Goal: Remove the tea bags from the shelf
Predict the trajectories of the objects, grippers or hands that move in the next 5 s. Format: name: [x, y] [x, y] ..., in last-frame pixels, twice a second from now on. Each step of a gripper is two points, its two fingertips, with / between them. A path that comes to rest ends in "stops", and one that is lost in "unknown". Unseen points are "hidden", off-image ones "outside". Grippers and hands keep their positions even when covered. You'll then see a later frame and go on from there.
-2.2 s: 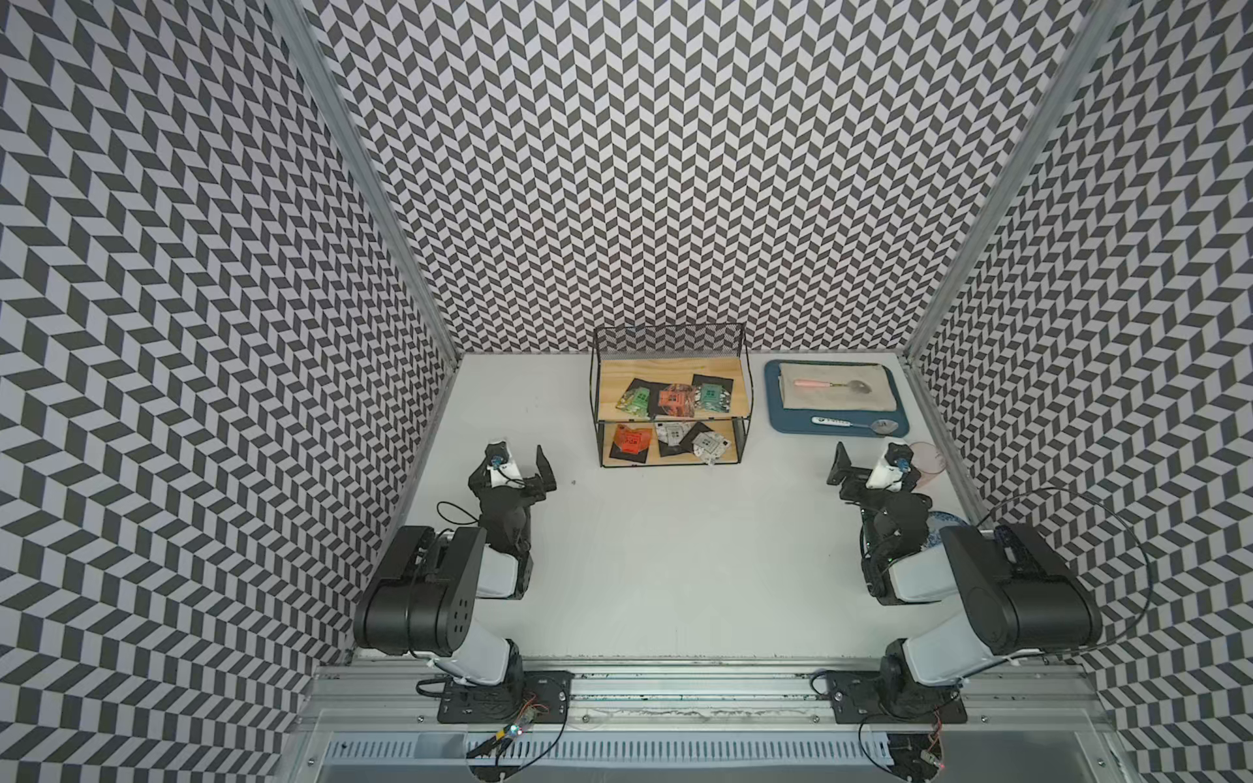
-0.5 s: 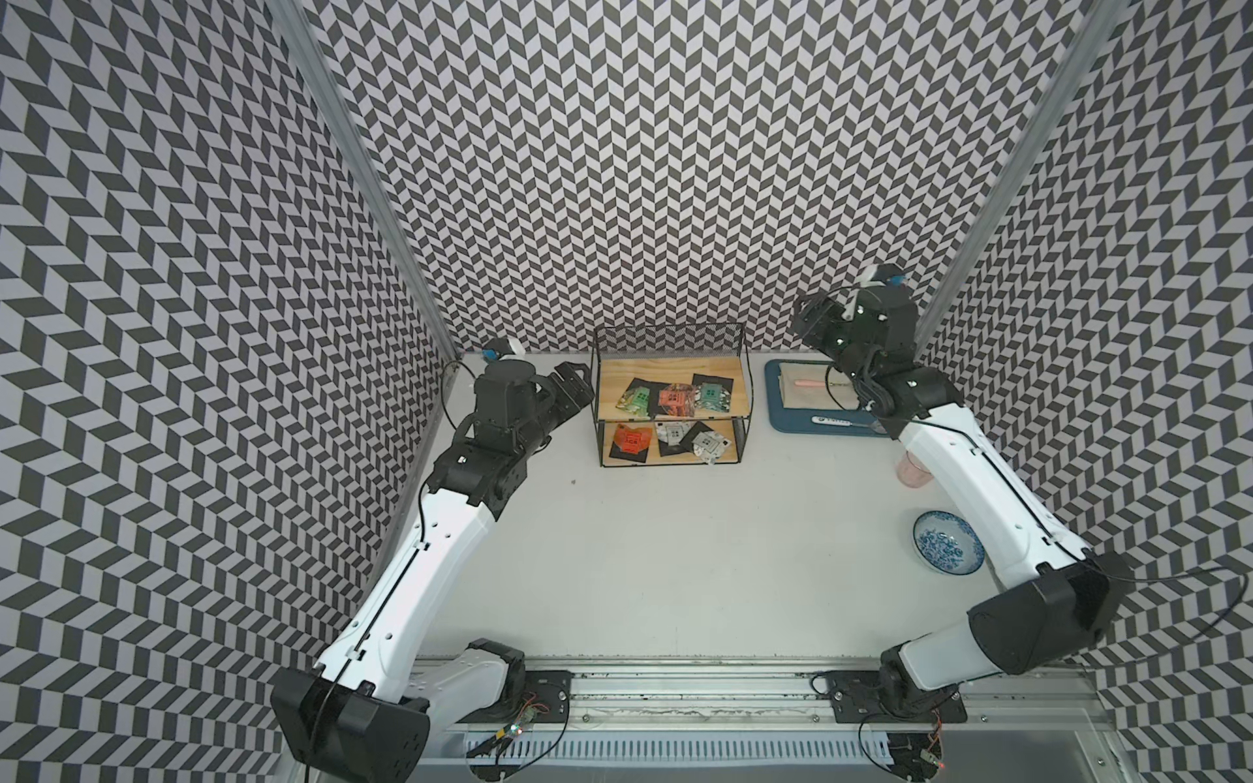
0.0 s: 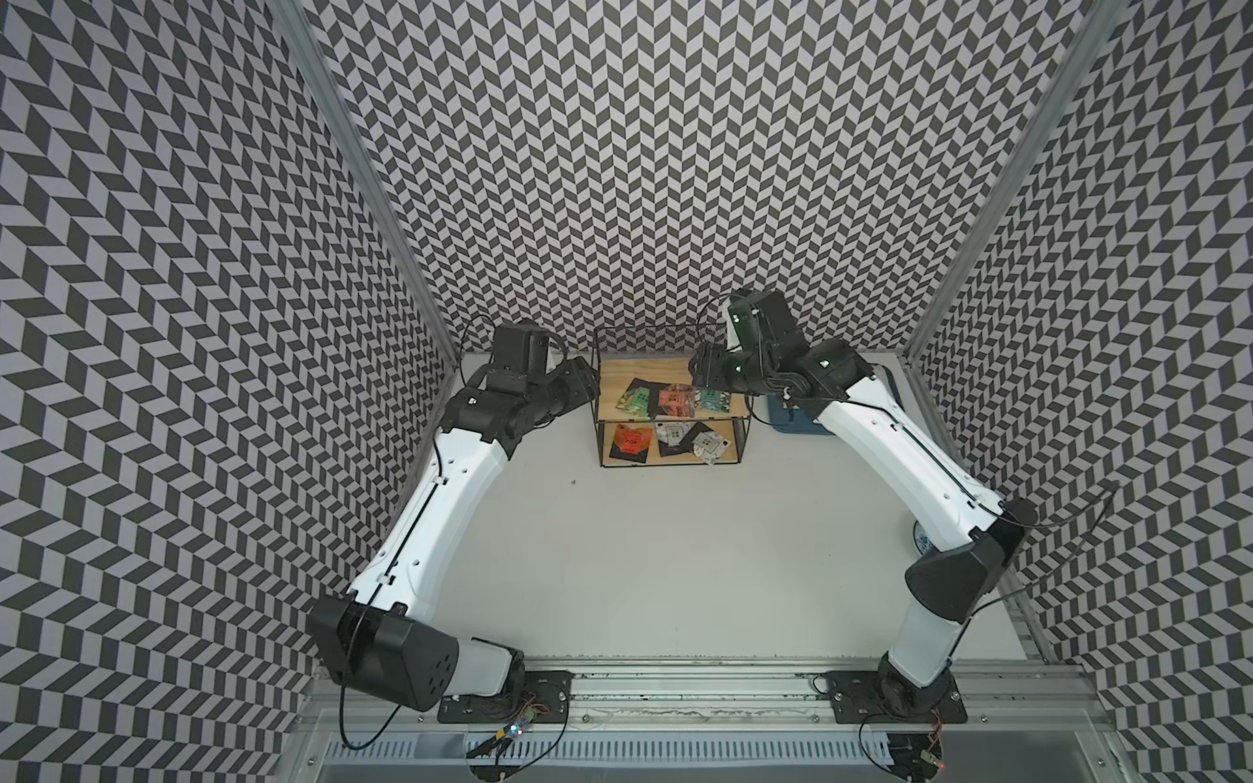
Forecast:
robot's left gripper: [570, 392]/[600, 376] [578, 401]/[603, 390] [584, 409]/[605, 399] [585, 406]/[605, 398] [588, 406]/[601, 401] stops
robot's right gripper: [692, 365]/[721, 369] [671, 381]/[704, 384] [656, 393]/[696, 389] [656, 394]/[697, 389] [655, 398]/[694, 392] [658, 405]/[693, 399] [663, 400]/[685, 397] [674, 396]/[678, 395] [678, 374]/[682, 373] [774, 363]/[779, 364] [821, 489]/[825, 491]

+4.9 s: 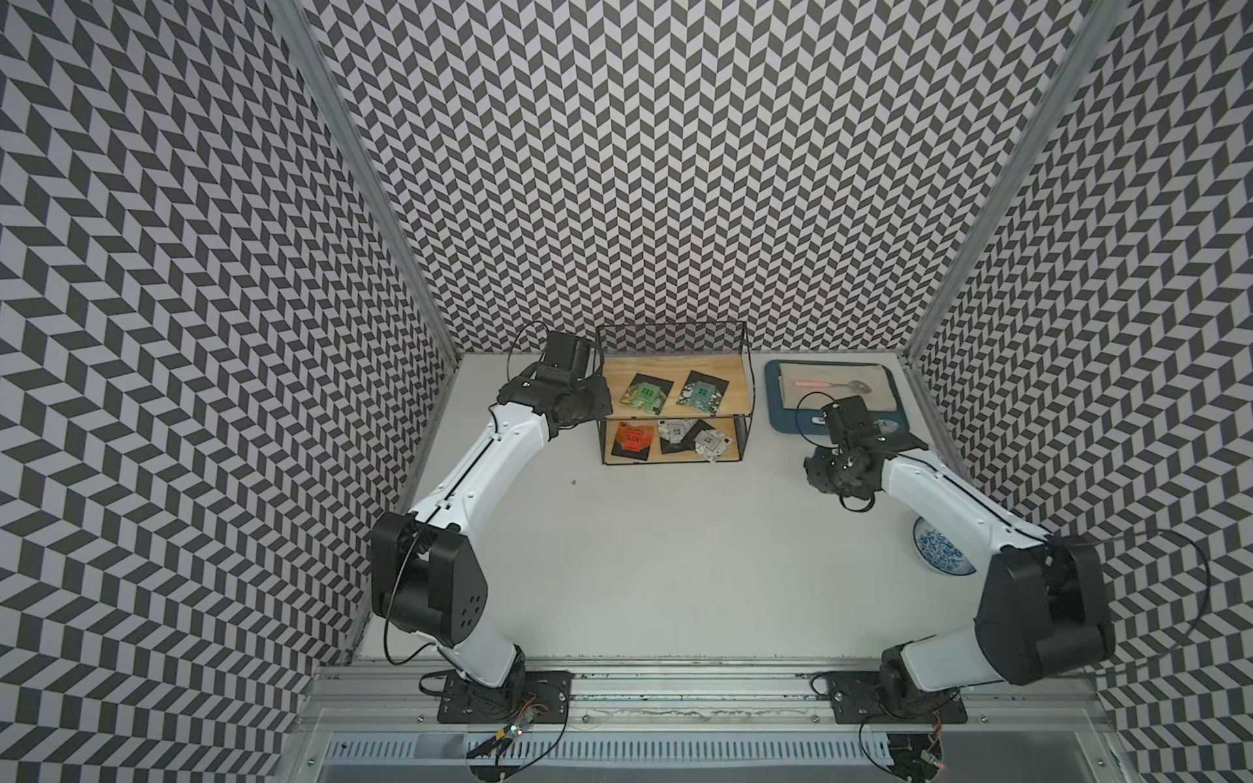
robot's right gripper: [824, 479]/[828, 480] [808, 503]/[823, 508] [805, 486]/[837, 497] [765, 399]/[803, 405] [678, 399]/[729, 396] [680, 386]/[728, 388] [680, 393]/[727, 394] [688, 393]/[722, 392] [698, 391]/[710, 391] [702, 383]/[709, 382] [744, 351]/[752, 351]

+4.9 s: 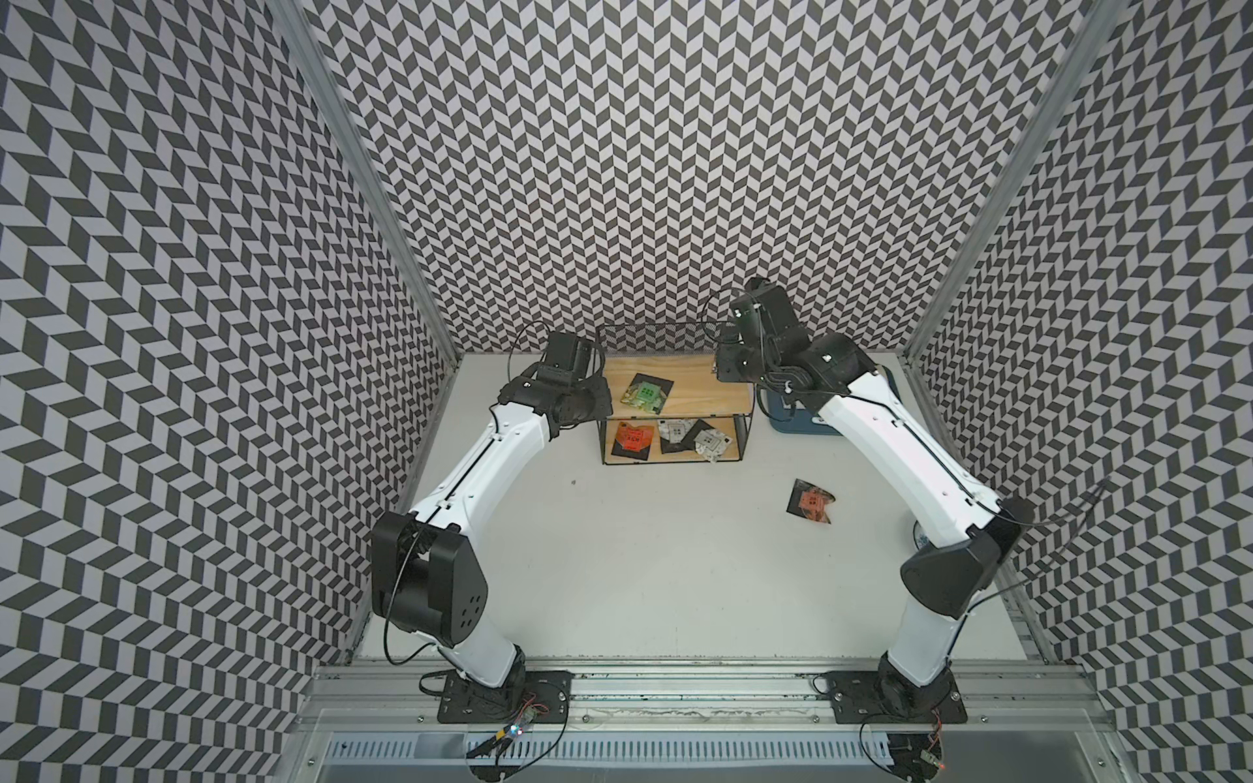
teal-label tea bag: hidden hidden [812, 448] [804, 464] [790, 473] stops
robot's right gripper: [728, 354]/[736, 354] [798, 376]/[805, 378] [813, 448]/[819, 450] [795, 473]/[804, 476] [796, 479]/[821, 486] [802, 443]/[836, 453] [720, 391]/[767, 390] [646, 401]/[692, 389] [626, 394]/[671, 383] [620, 404]/[664, 392] [622, 407]/[664, 394]

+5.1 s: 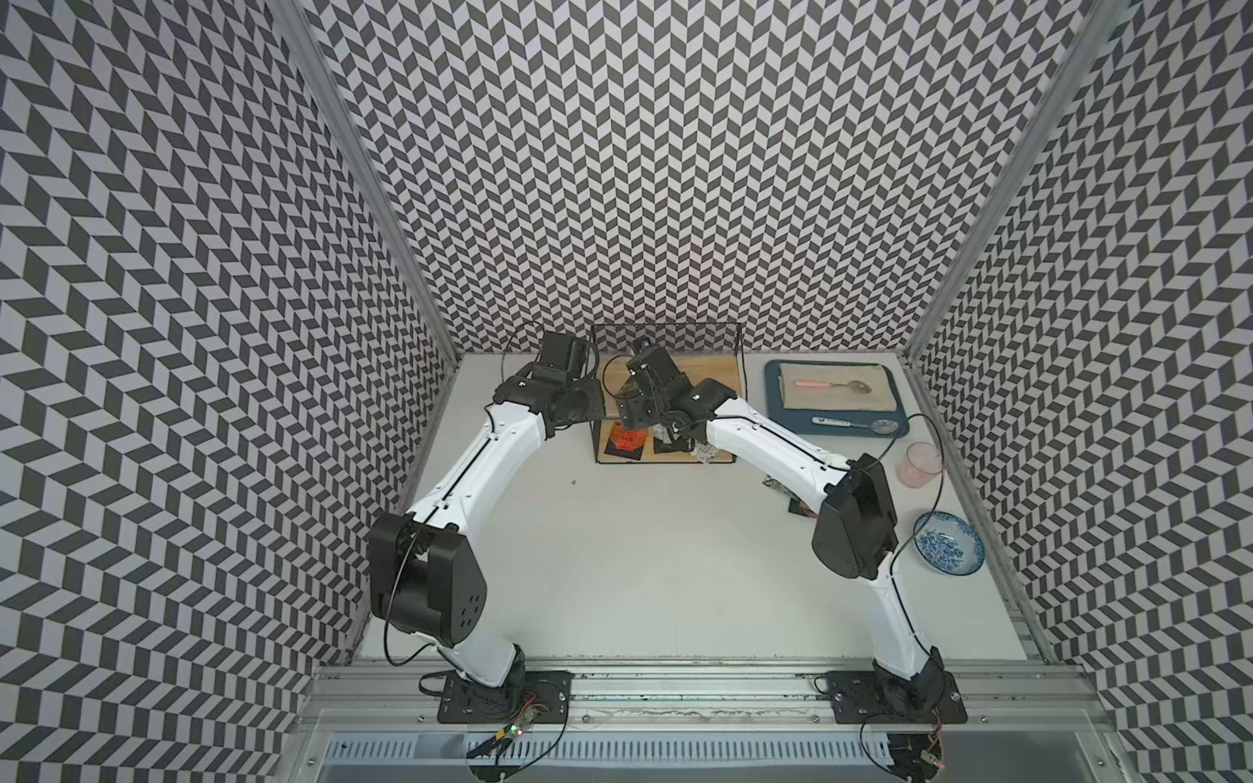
robot's left gripper: [583, 403]/[590, 402] [583, 403]/[590, 402] [576, 405]/[593, 402] [576, 366]/[609, 361] [628, 372]/[660, 370] [620, 382]/[657, 380] [616, 373]/[662, 374] [621, 373]/[664, 377] [628, 376]/[667, 379] [635, 381]/[665, 382] [644, 379]/[658, 380]
robot's right gripper: [624, 405]/[663, 394] [636, 401]/[652, 396] [637, 402]/[663, 396] [684, 349]/[728, 352] [736, 352]/[772, 360] [738, 365]/[758, 368] stops

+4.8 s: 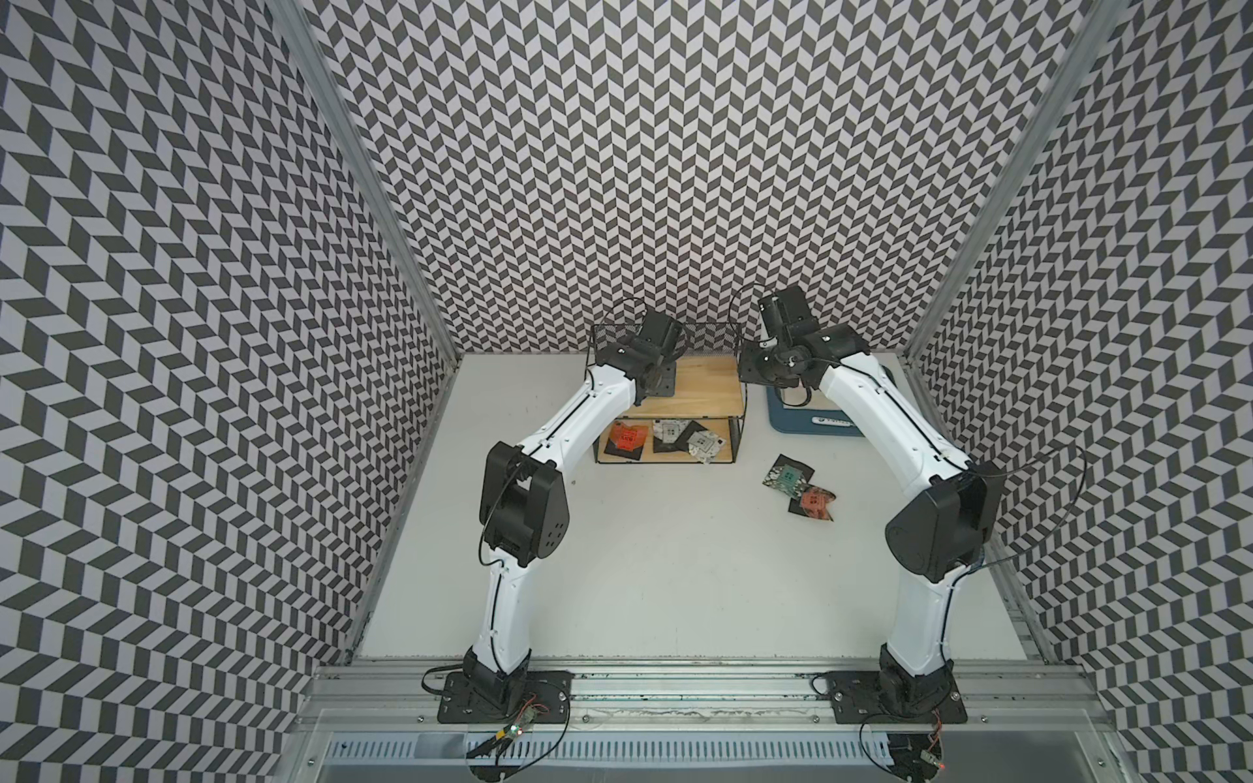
robot's left gripper: [639, 379]/[661, 380] [648, 381]/[658, 382] [637, 401]/[647, 402] [592, 501]/[601, 501] [566, 541]/[589, 538] [570, 517]/[607, 510] [640, 513]/[664, 498] [701, 512]/[714, 488] [706, 480]/[709, 459] [704, 466]/[704, 450] [705, 461]/[704, 451]

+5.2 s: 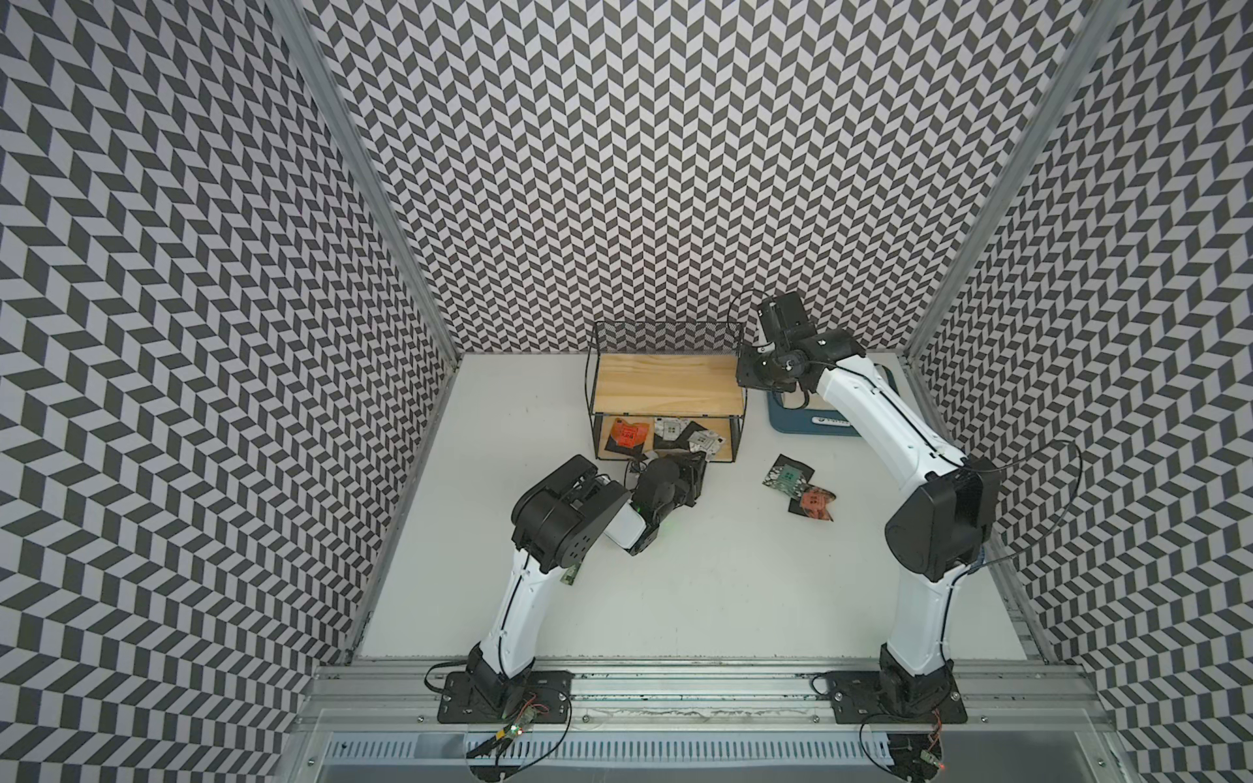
white-label tea bag: [701, 442] [702, 442] [697, 449] [663, 477] [590, 512] [578, 523] [580, 525] hidden hidden hidden hidden
robot's left gripper: [705, 460]/[705, 453] [706, 457]/[706, 456] [705, 451]/[705, 451] [672, 492]/[672, 492] [585, 529]/[585, 529] [571, 549]/[578, 519] [624, 504]/[632, 484] [667, 469]/[668, 450] [676, 454]/[675, 436] stops

